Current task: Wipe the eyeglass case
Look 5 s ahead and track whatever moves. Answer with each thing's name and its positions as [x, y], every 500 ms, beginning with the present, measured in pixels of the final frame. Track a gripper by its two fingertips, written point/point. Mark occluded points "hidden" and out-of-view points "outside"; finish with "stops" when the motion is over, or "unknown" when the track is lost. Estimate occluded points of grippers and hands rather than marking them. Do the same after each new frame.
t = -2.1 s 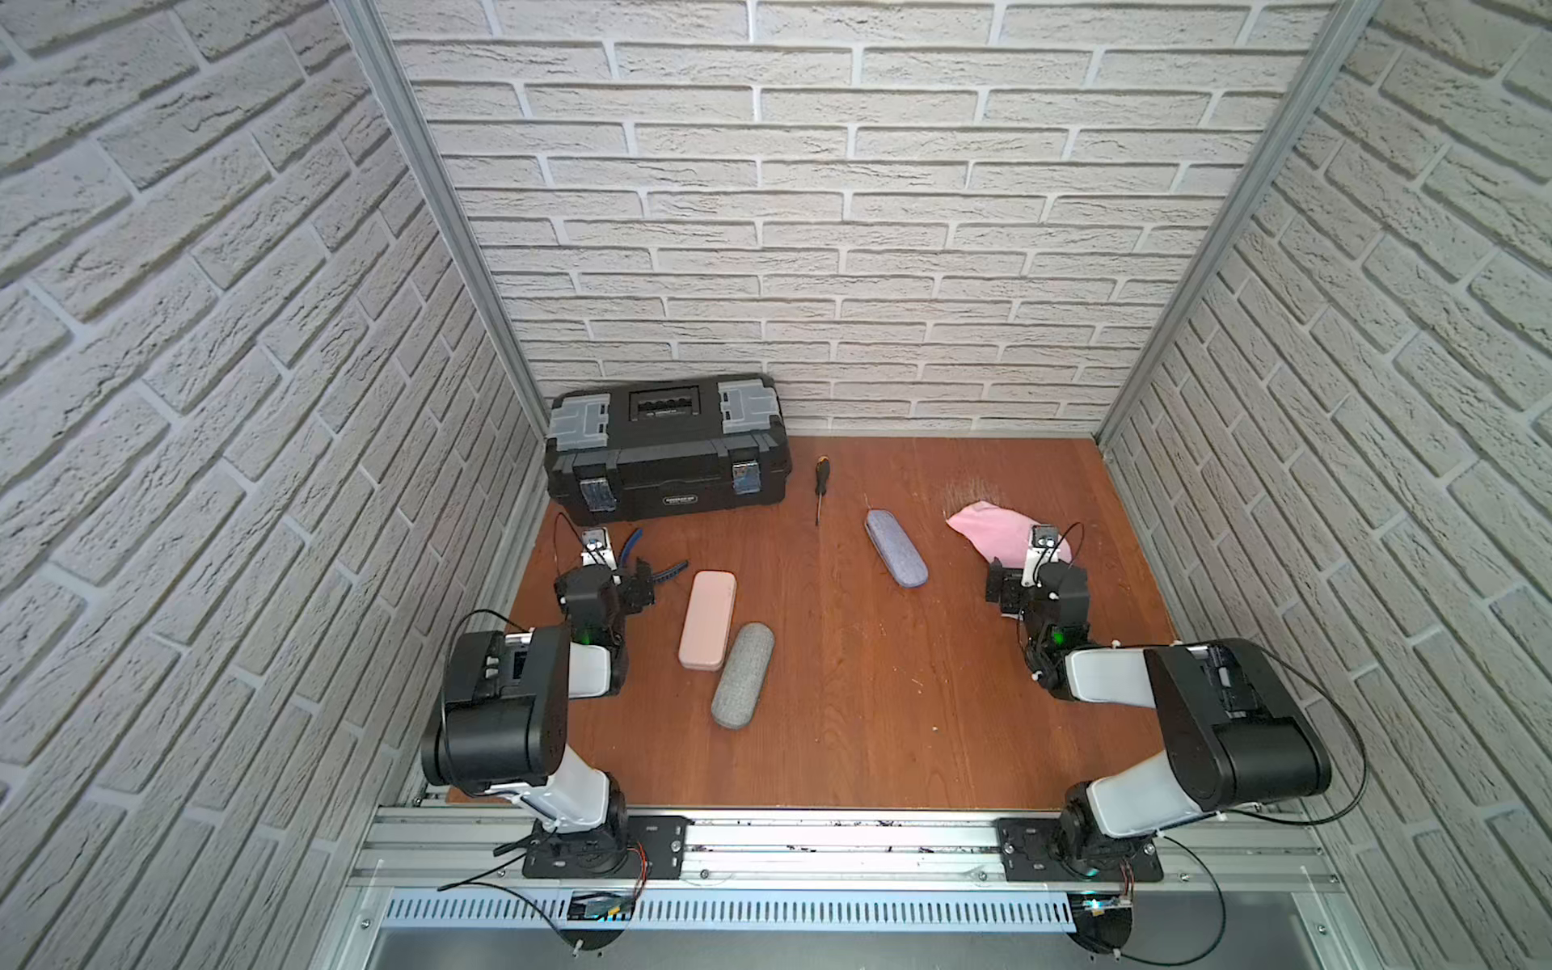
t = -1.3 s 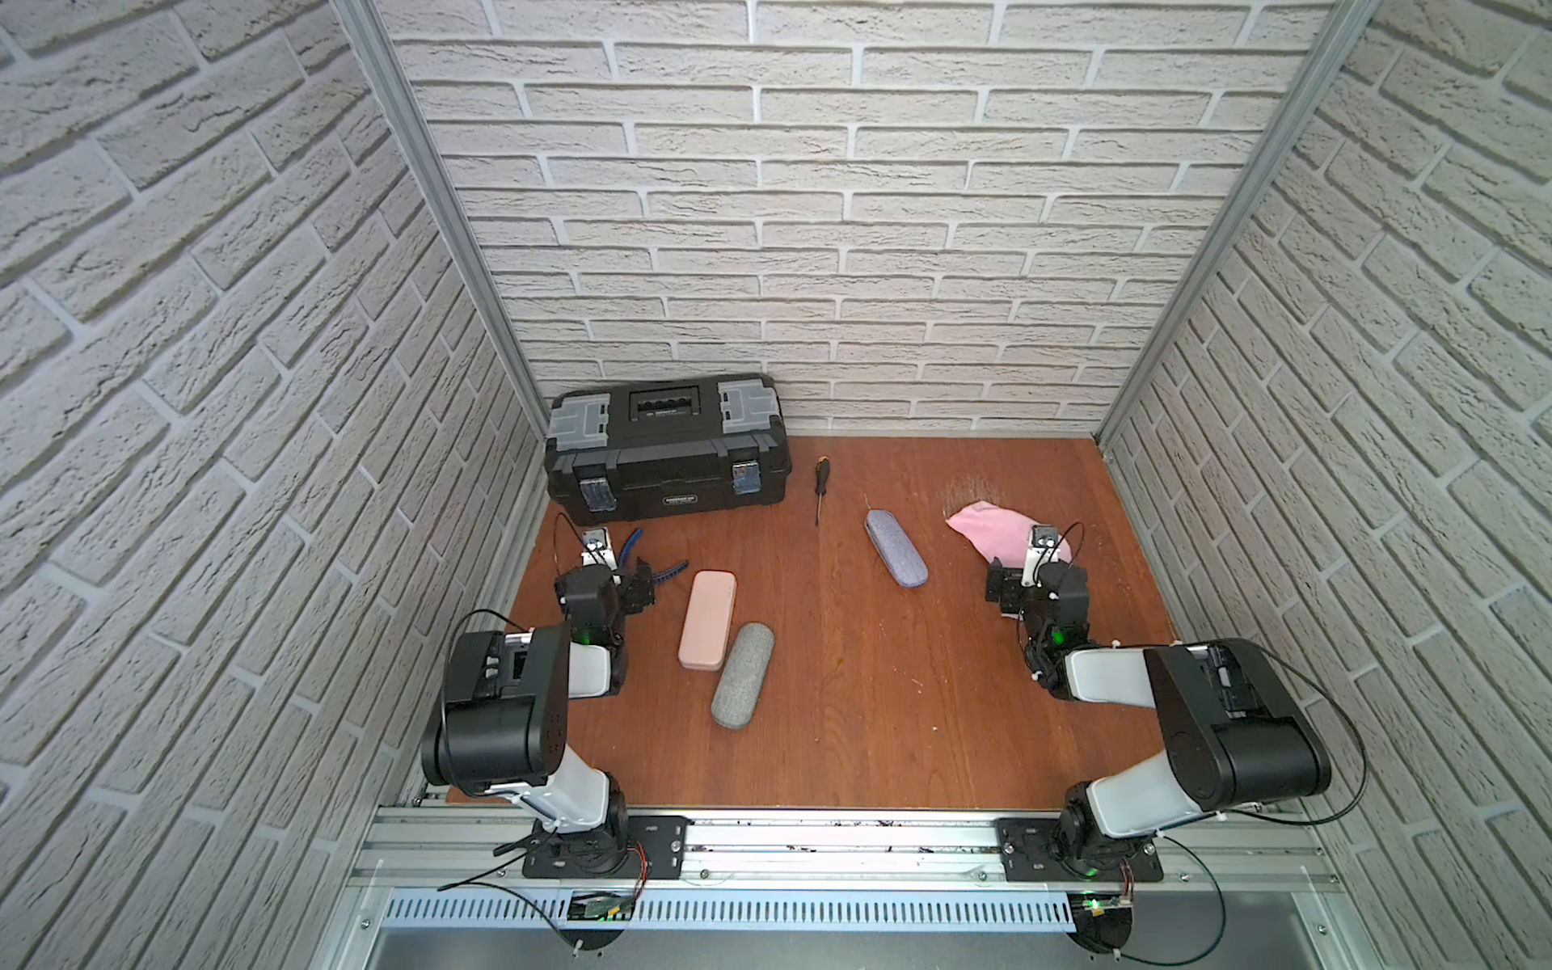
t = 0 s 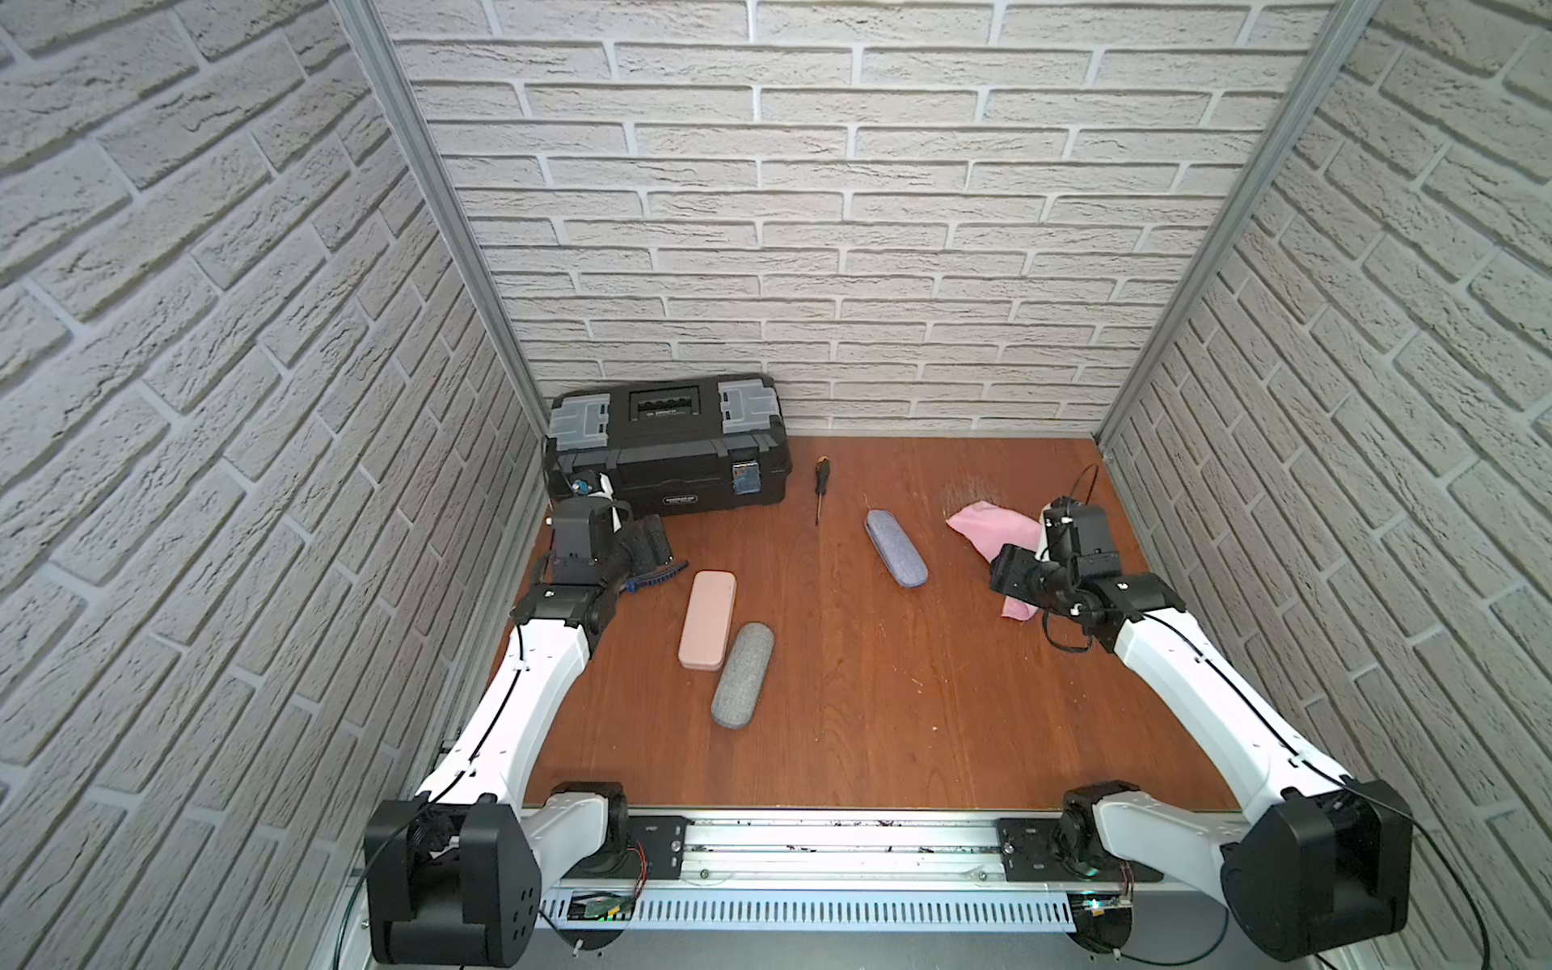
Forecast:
pink cloth: [1014, 555] [1014, 555] [1014, 555] [998, 552] [946, 555] [909, 607] [963, 660] [982, 662] [965, 652] [924, 607] [893, 566]
robot's left gripper: [604, 541]/[659, 525] [692, 526]/[745, 527] [744, 531]/[797, 541] [746, 528]/[797, 537] [816, 527]/[864, 526] [812, 509]/[853, 502] [856, 557]/[891, 560] [844, 556]/[880, 559] [843, 556]/[877, 558] [877, 586]/[920, 591] [898, 556]/[906, 555]
robot's right gripper: [992, 566]/[1035, 581] [1003, 543]/[1045, 556] [1002, 524]/[1045, 546] [1014, 548]/[1020, 553] [949, 498]/[951, 499] [909, 593]/[911, 594] [976, 641]/[994, 643] [969, 622]/[1032, 637] [976, 637]/[992, 644] [911, 575]/[914, 576] [891, 537]/[894, 540]

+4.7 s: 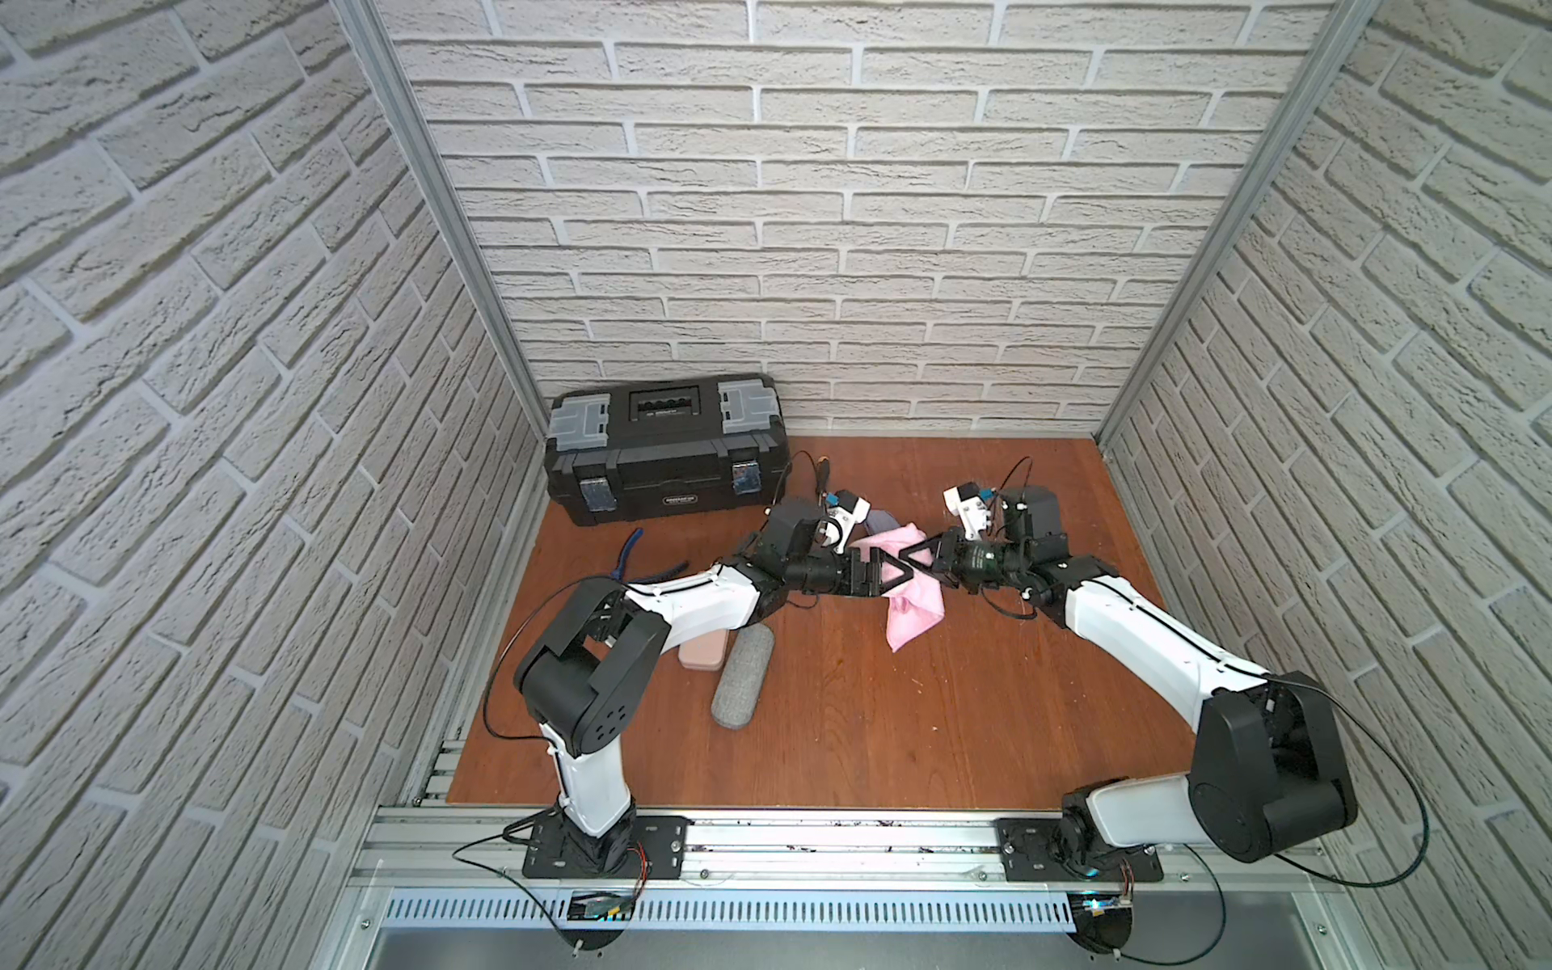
pink cloth: [905, 582] [886, 556] [879, 543] [893, 556] [904, 565] [950, 603] [982, 640] [972, 640] [968, 550] [952, 579] [959, 602]
robot's left gripper: [878, 574]/[911, 574] [893, 545]/[895, 545] [889, 549]/[893, 549] [903, 562]/[905, 563] [895, 556]/[909, 562] [852, 536]/[874, 544] [846, 540]/[868, 547] [841, 528]/[864, 533] [840, 546]/[868, 545] [855, 546]/[892, 543] [838, 560]/[877, 572]
robot's right gripper: [898, 557]/[901, 559] [887, 519]/[901, 537] [882, 539]/[910, 557] [883, 541]/[911, 564] [906, 546]/[908, 548] [949, 545]/[952, 547] [970, 624]/[996, 629] [966, 634]/[983, 638] [971, 540]/[976, 541] [921, 575]/[926, 575] [981, 585]/[986, 587]

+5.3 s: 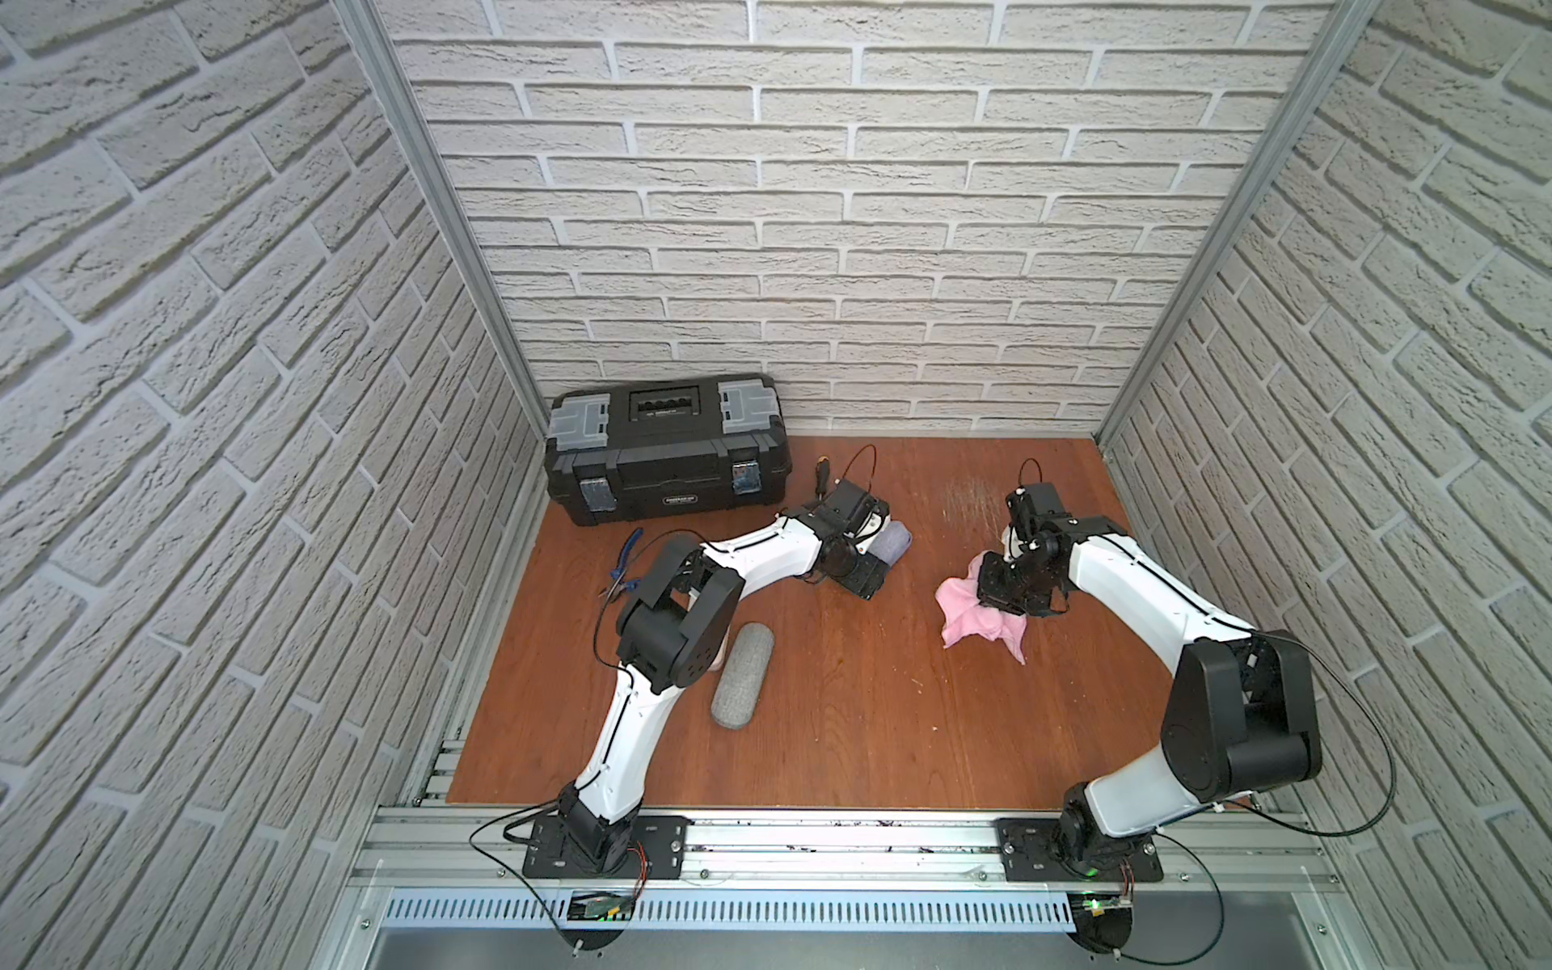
pink cloth: [980, 609] [982, 606] [979, 620] [971, 650] [987, 640] [989, 652] [974, 635] [929, 625] [936, 619] [957, 609] [888, 624]
lavender eyeglass case: [875, 553] [882, 572] [896, 611] [907, 645] [905, 647] [902, 652] [900, 656] [900, 661] [911, 662] stops
robot's left gripper: [846, 563]/[881, 584] [857, 566]/[878, 589] [877, 633]/[892, 662] [877, 638]/[894, 668] [870, 641]/[886, 672] [864, 643]/[881, 675] stops
robot's right gripper: [983, 602]/[988, 604] [984, 598]/[989, 600] [998, 612]/[1003, 613] [953, 641]/[958, 643] [988, 621]/[993, 623] [986, 636]/[992, 638] [933, 624]/[938, 626] [904, 610]/[909, 611] [950, 608]/[956, 608] [966, 603]/[972, 604] [882, 634]/[887, 635]

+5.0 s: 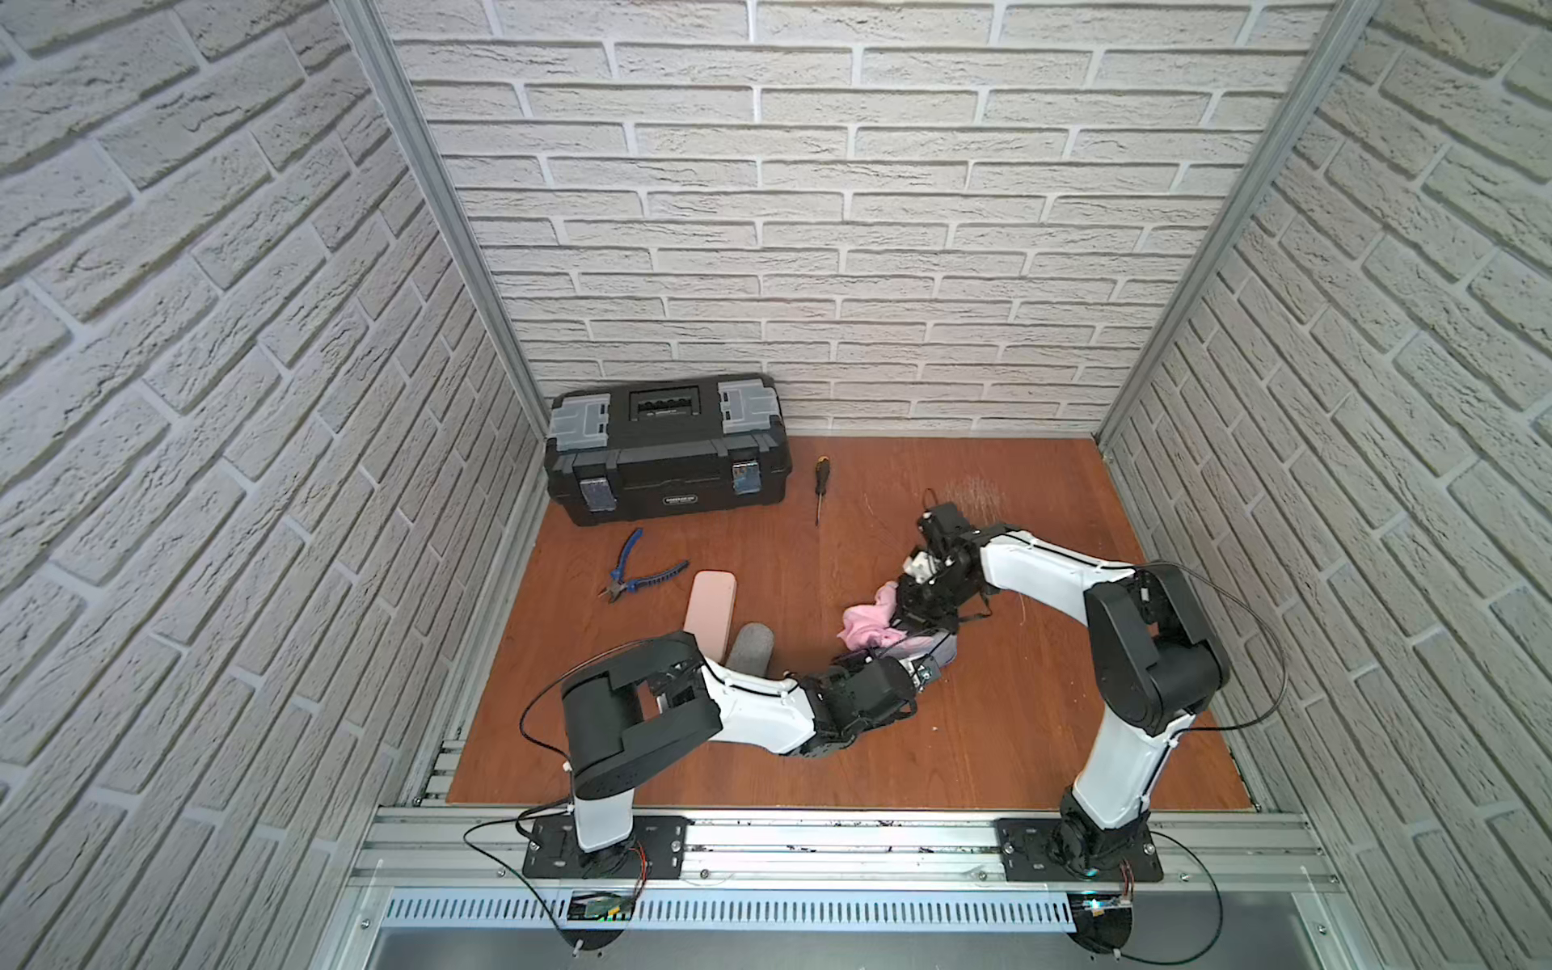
pink cloth: [883, 626] [916, 604] [951, 623] [951, 648] [946, 675] [929, 676] [912, 662] [930, 664] [979, 647] [970, 656] [927, 614]
robot's left gripper: [868, 650]/[883, 684] [869, 652]/[885, 686] [869, 654]/[887, 687] [862, 654]/[883, 684] [861, 660]/[883, 689] [854, 658]/[876, 686] [863, 660]/[885, 689] [863, 664]/[885, 692] [864, 665]/[887, 692] [869, 680]/[903, 712] [875, 674]/[911, 692]
robot's right gripper: [891, 633]/[896, 635] [878, 604]/[882, 605] [954, 619]/[959, 620] [976, 640]/[981, 641] [947, 660]/[953, 661] [896, 679]/[901, 682] [918, 643]/[922, 647] [919, 656]/[924, 658] [988, 625]/[994, 625] [968, 641]/[974, 641] [905, 585]/[911, 585]

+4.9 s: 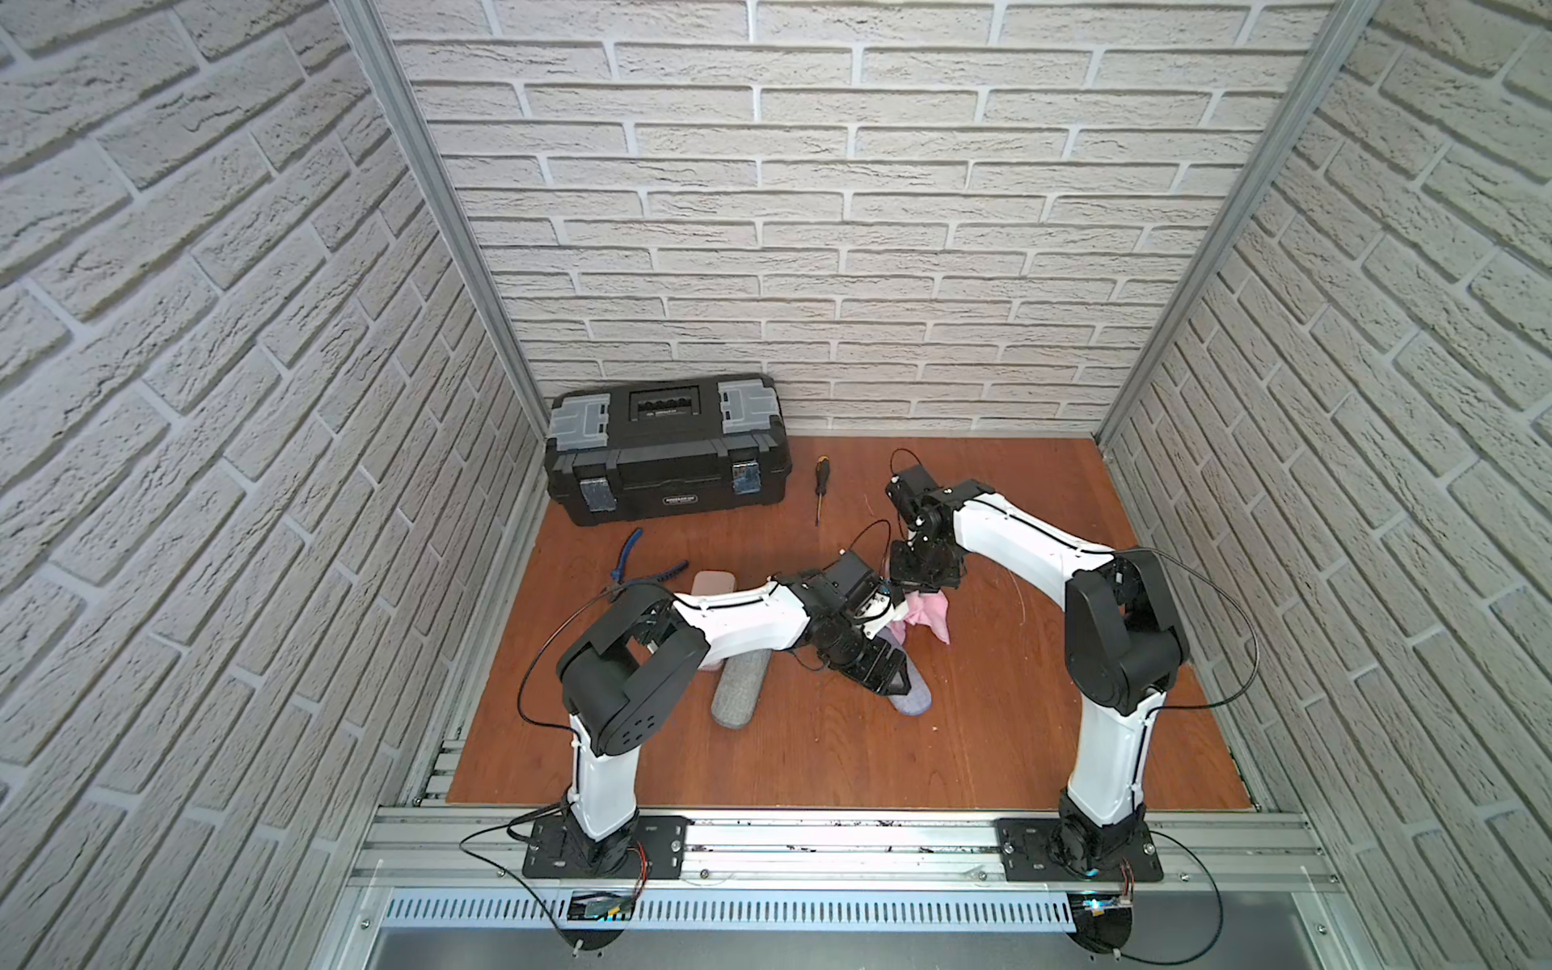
pink cloth: [919, 614] [980, 616] [990, 678] [983, 669] [1020, 640] [1004, 644] [978, 653] [963, 665] [963, 645] [996, 641] [951, 658]
robot's left gripper: [872, 674]/[908, 693] [859, 616]/[894, 628] [856, 636]/[889, 649] [854, 653]/[887, 672] [859, 634]/[889, 678] [881, 626]/[899, 677] [880, 644]/[893, 683] [877, 654]/[891, 689] stops
robot's right gripper: [908, 590]/[913, 590] [980, 596]/[986, 597] [993, 672]/[999, 673] [976, 645]/[981, 646] [1021, 613]/[1027, 613] [1011, 623]/[1017, 624] [985, 634]/[991, 635] [942, 654]/[947, 656] [956, 630]/[962, 632] [992, 611]/[998, 612] [959, 643]/[965, 644]

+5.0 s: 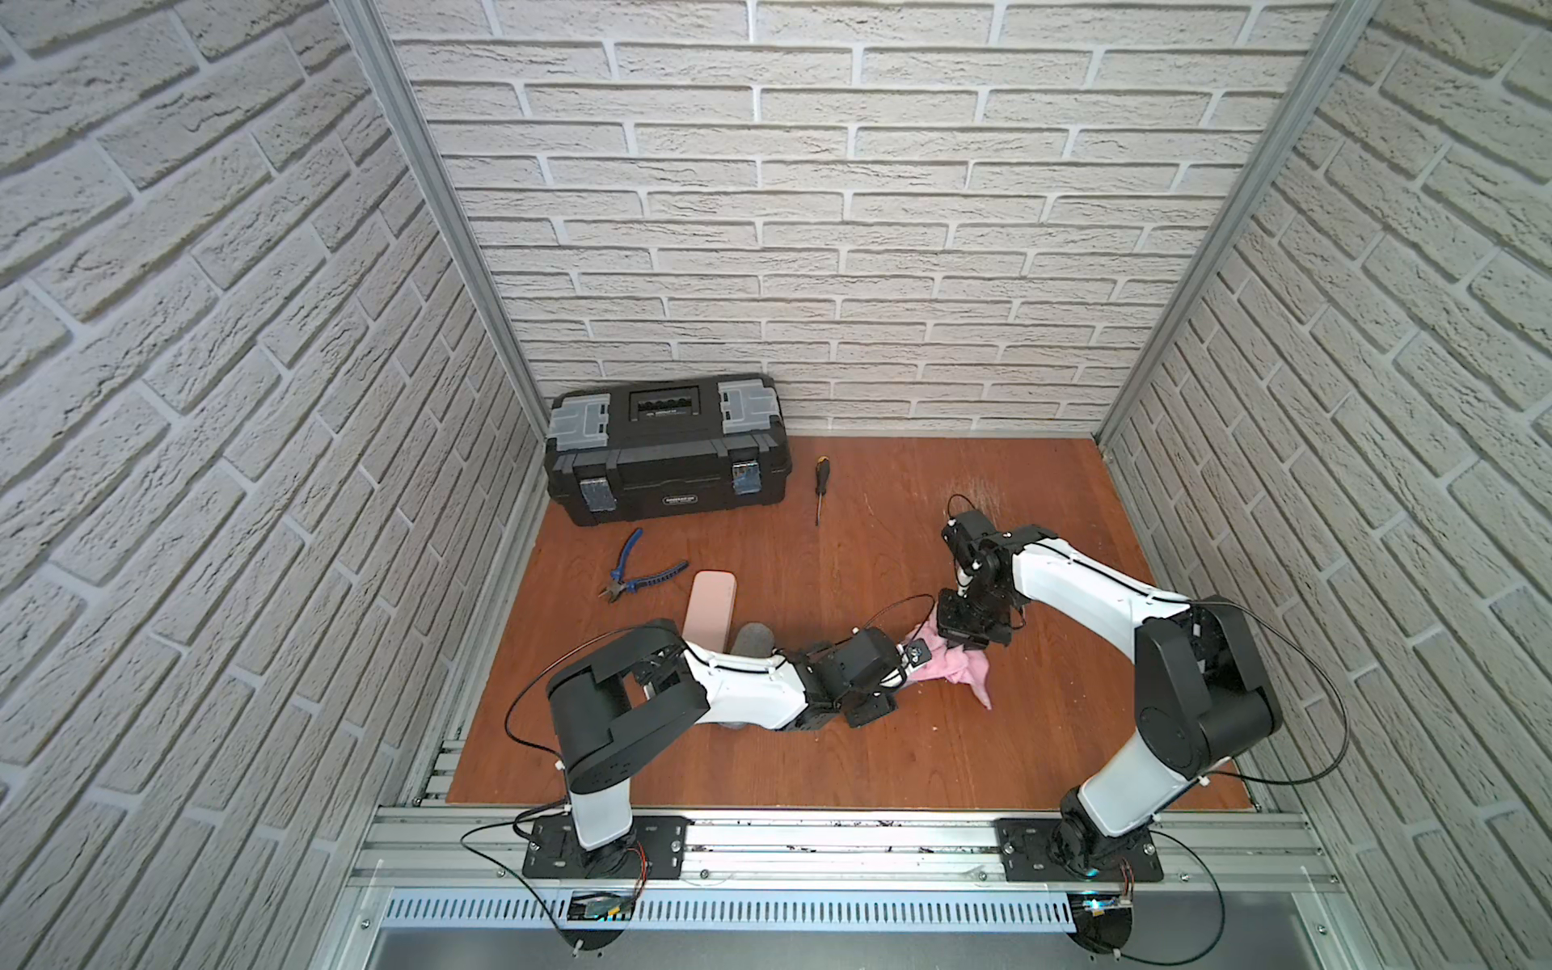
pink cloth: [953, 660] [926, 640] [948, 594] [955, 638] [962, 639] [962, 649] [953, 671] [934, 691] [912, 669] [912, 657] [936, 650]
robot's right gripper: [950, 646]/[955, 647] [927, 633]/[932, 634] [945, 571]/[950, 570] [953, 624]/[959, 623] [887, 628]/[892, 628] [974, 604]/[980, 604] [963, 659]/[969, 658] [923, 676]/[929, 676] [913, 670]/[918, 673] [910, 644]/[916, 645] [964, 632]/[969, 632]

